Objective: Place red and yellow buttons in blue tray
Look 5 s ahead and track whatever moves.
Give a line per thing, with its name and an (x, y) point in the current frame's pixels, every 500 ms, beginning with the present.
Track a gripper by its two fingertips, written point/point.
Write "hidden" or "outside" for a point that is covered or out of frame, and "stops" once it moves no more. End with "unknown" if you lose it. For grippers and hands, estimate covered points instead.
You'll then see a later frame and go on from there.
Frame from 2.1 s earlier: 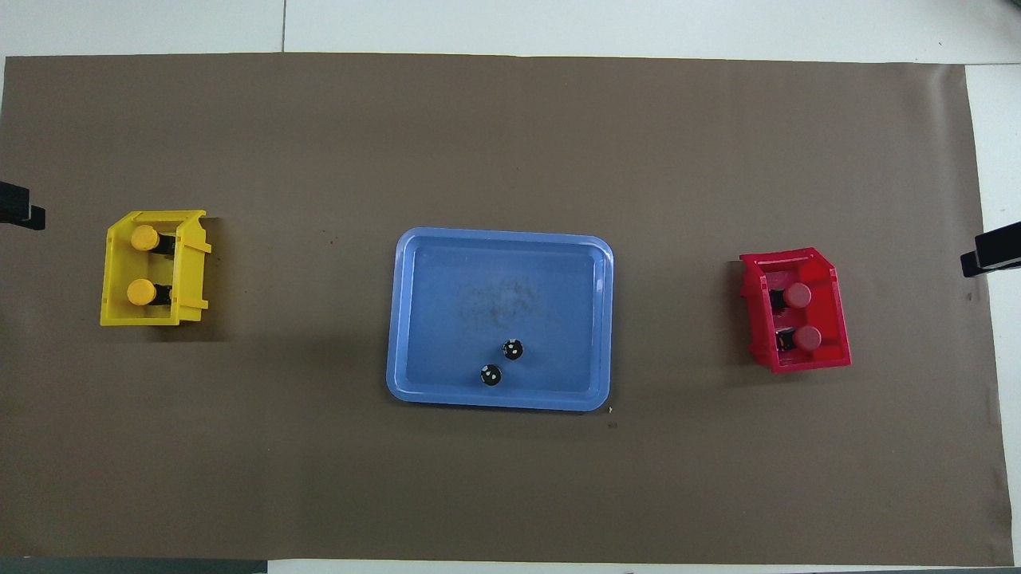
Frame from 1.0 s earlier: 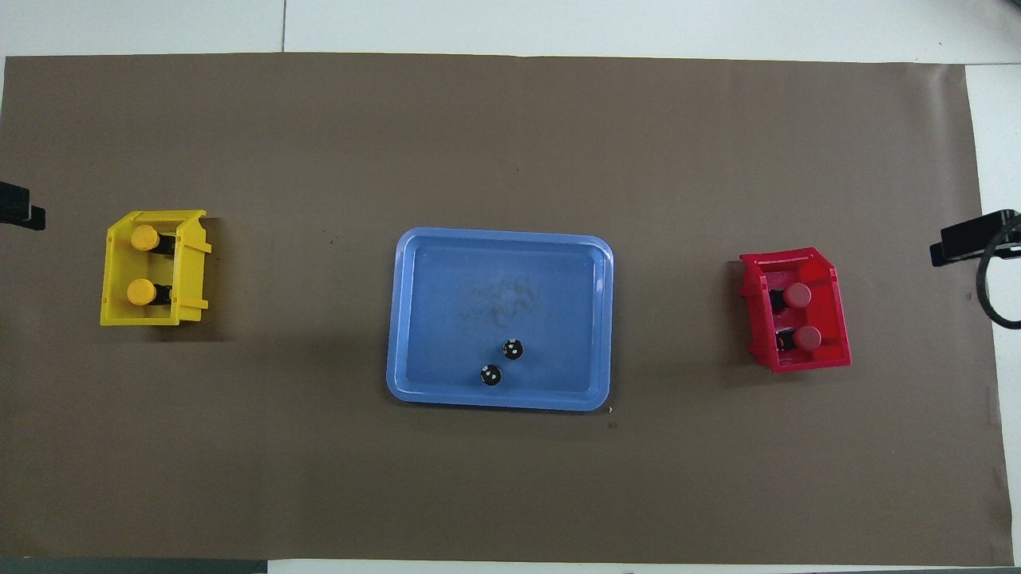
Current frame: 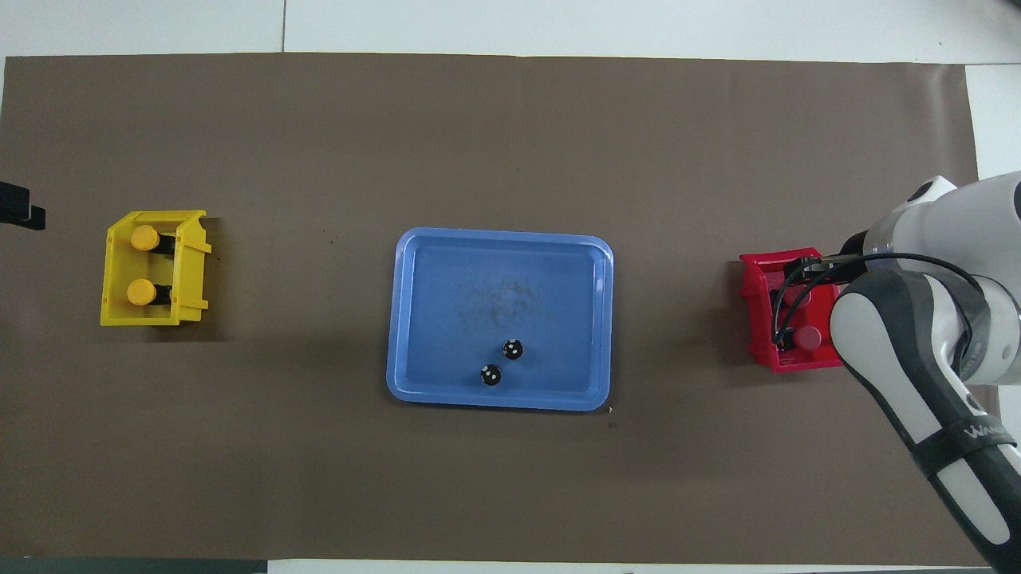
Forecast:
red push button: (791, 297) (791, 297) (791, 297) (801, 287) (764, 244) hidden hidden hidden (509, 287) stops
robot's left gripper: (32, 221)/outside (32, 221)/outside (32, 221)/outside (32, 221)/outside (32, 221)/outside (37, 220)/outside (46, 223)/outside (55, 228)/outside (138, 215)/(87, 218) (152, 220)/(107, 222) (156, 231)/(113, 233)
robot's right gripper: (834, 276)/(790, 278) (822, 282)/(783, 283) (813, 289)/(781, 290) (819, 279)/(793, 282) (805, 223)/(773, 225) (570, 247)/(542, 244) (525, 273)/(499, 269) (527, 282)/(498, 279) (635, 223)/(568, 216) (808, 266)/(740, 271) (825, 304)/(776, 309)

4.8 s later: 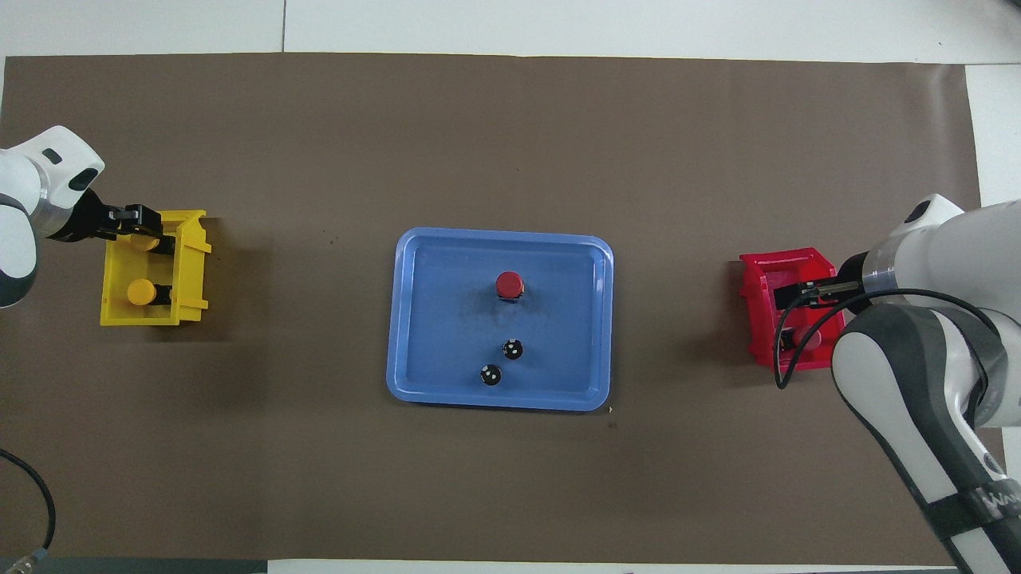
red push button: (801, 338) (801, 338) (801, 338) (801, 338) (801, 338) (801, 338) (804, 333) (807, 298) (616, 255) (554, 266) (563, 278)
yellow push button: (152, 241) (152, 241) (162, 230) (233, 200) (411, 258) (444, 273) (466, 284) stops
robot's left gripper: (154, 231)/(110, 234) (159, 233)/(117, 235) (144, 230)/(117, 231) (252, 192)/(222, 194) (432, 253)/(405, 255) (471, 280)/(446, 281) (466, 275)/(441, 278) (471, 270)/(412, 275) (273, 212)/(203, 217) (124, 218)/(56, 218) (126, 254)/(80, 253)
robot's right gripper: (837, 293)/(780, 300) (820, 308)/(776, 314) (819, 312)/(782, 318) (820, 320)/(784, 326) (822, 326)/(787, 333) (822, 334)/(789, 342) (817, 335)/(792, 341) (835, 286)/(807, 291) (635, 244)/(606, 243) (576, 267)/(550, 266) (584, 285)/(556, 284)

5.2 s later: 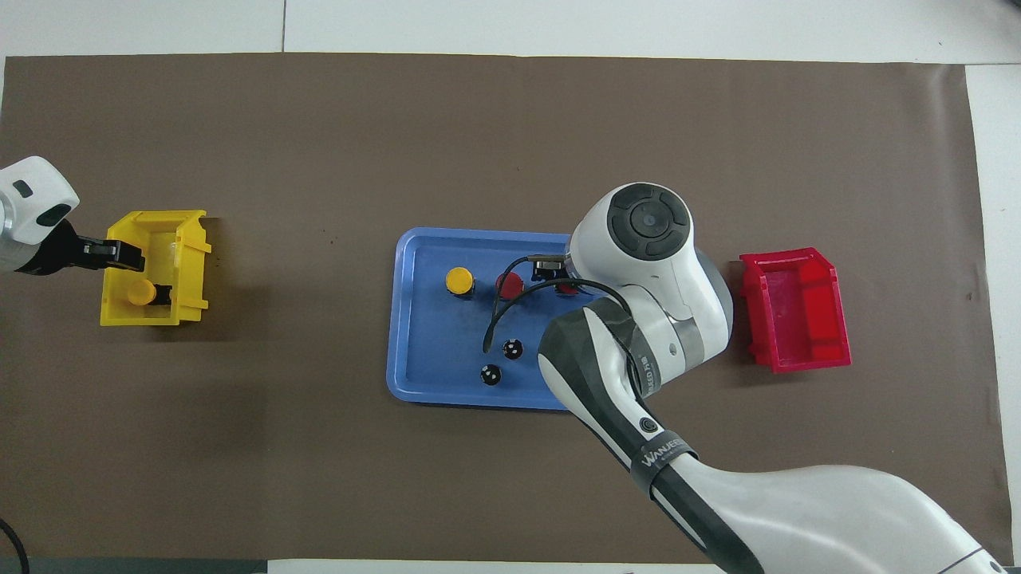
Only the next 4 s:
yellow push button: (148, 293) (148, 293) (146, 292) (146, 274) (277, 248) (406, 279) (416, 286) stops
robot's left gripper: (135, 264)/(91, 262) (149, 282)/(107, 280) (153, 289)/(125, 288) (102, 259)/(71, 255) (300, 236)/(270, 237) (416, 271)/(390, 272) (422, 278)/(396, 280) (415, 259)/(354, 265) (262, 208)/(191, 212)
robot's right gripper: (597, 280)/(552, 278) (780, 211)/(703, 199) (986, 217)/(895, 211) outside/(967, 237) outside/(986, 255) outside/(983, 258) outside/(955, 260) (974, 257)/(885, 263) (954, 257)/(866, 266)

